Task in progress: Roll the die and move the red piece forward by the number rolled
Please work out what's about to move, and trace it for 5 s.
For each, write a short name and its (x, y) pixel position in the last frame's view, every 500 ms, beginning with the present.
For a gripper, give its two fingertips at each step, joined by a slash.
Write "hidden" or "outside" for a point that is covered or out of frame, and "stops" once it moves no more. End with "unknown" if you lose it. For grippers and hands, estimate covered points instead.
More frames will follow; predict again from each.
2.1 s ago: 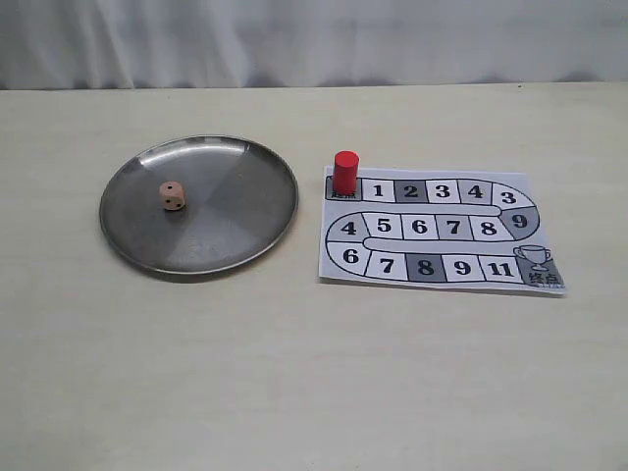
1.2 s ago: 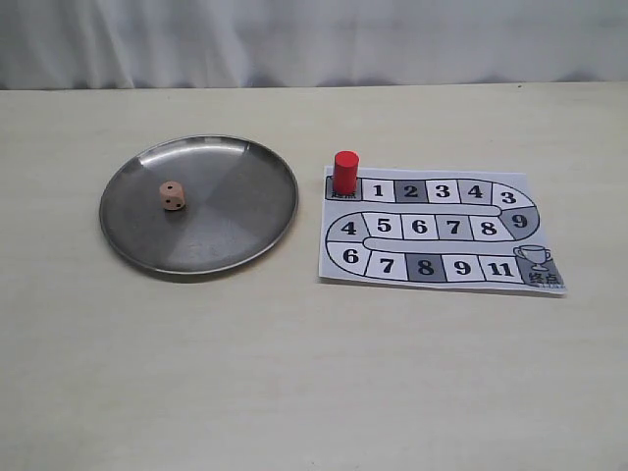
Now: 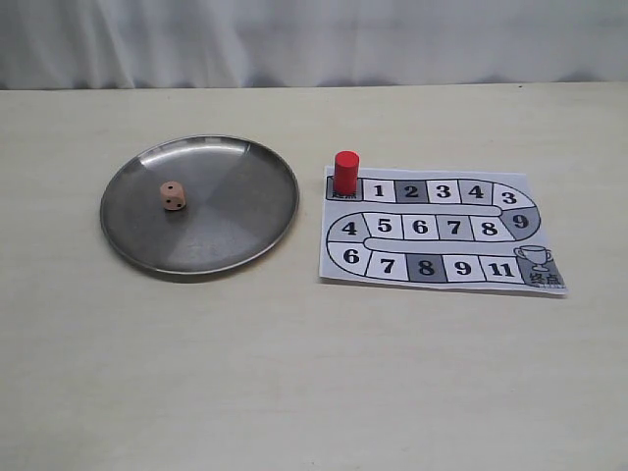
wooden die: (173, 195) (173, 195) (173, 195) hidden hidden hidden hidden hidden hidden (421, 175) (415, 212)
robot's right gripper: outside outside (363, 241)/(395, 232) (222, 228)/(275, 200) (144, 223)/(191, 194) (148, 217)/(191, 190) (147, 205)/(187, 184) (160, 159)/(186, 146) (344, 24)/(373, 19) (407, 182)/(432, 178) (389, 186)/(449, 176)

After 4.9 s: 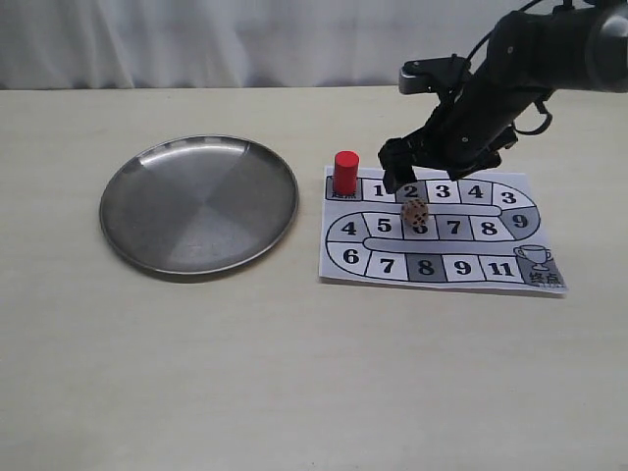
robot's right gripper: (389, 186)/(449, 176) (412, 170)/(430, 167) (437, 180)/(440, 179) (434, 227)/(438, 226) (429, 233)/(432, 232) (429, 233)/(432, 232) (431, 168)/(434, 167) (346, 139)/(396, 127) (312, 148)/(363, 135) (331, 157)/(356, 151) (332, 159)/(355, 153)

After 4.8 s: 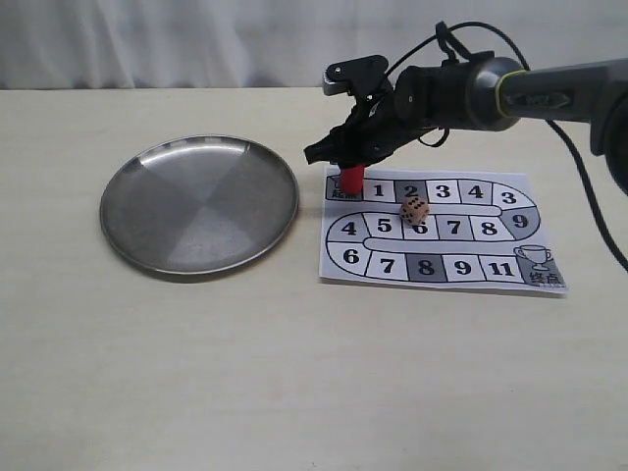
red cylindrical game piece: (351, 173) (351, 173) (351, 165) (354, 135) (370, 163) (386, 180) (403, 156) (410, 183) (412, 182) (446, 72) (447, 126)
robot's right gripper: (332, 159)/(355, 153) (332, 159)/(355, 153) (333, 176)/(360, 167) (338, 112)/(365, 104) (369, 185)/(394, 178) (369, 180)/(394, 173) (404, 85)/(433, 78) (394, 183)/(419, 176) (396, 180)/(421, 172) (430, 70)/(461, 62) (432, 184)/(458, 177)

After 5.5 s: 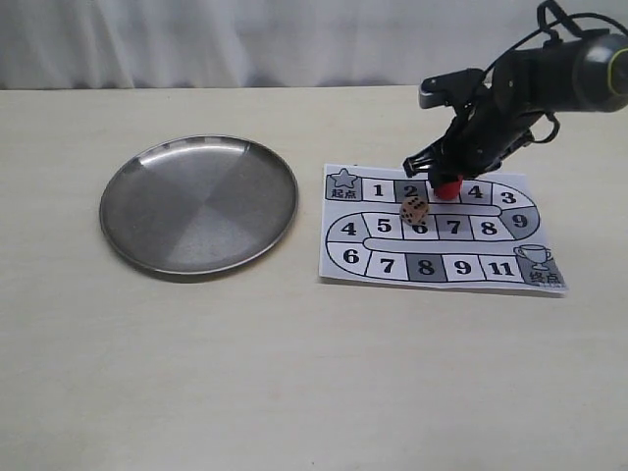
red cylindrical game piece: (448, 180) (478, 106) (472, 184) (494, 151) (515, 117) (523, 148) (523, 191) (543, 149) (541, 172) (527, 213) (528, 210)
robot's right gripper: (433, 179)/(460, 172) (460, 105)/(490, 99) (456, 186)/(483, 182) (456, 186)/(484, 182) (487, 106)/(518, 102) (508, 174)/(539, 171) (504, 192)/(533, 190) (528, 136)/(560, 135) (525, 169)/(557, 167) (510, 211)/(540, 210) (493, 217)/(553, 219)

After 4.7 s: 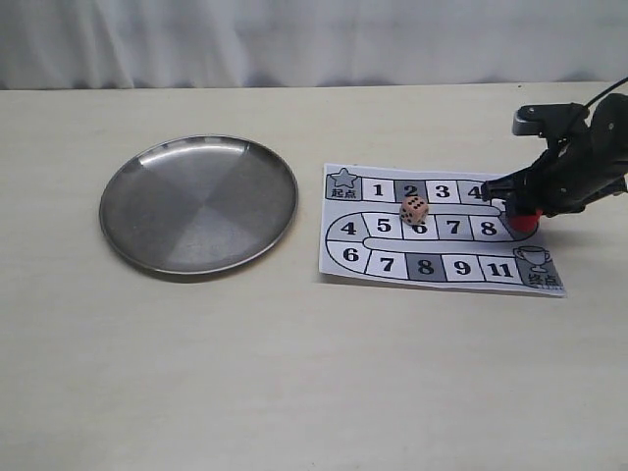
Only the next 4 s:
robot's right gripper: (510, 211)/(540, 210) (513, 166)/(564, 167) outside outside outside stops

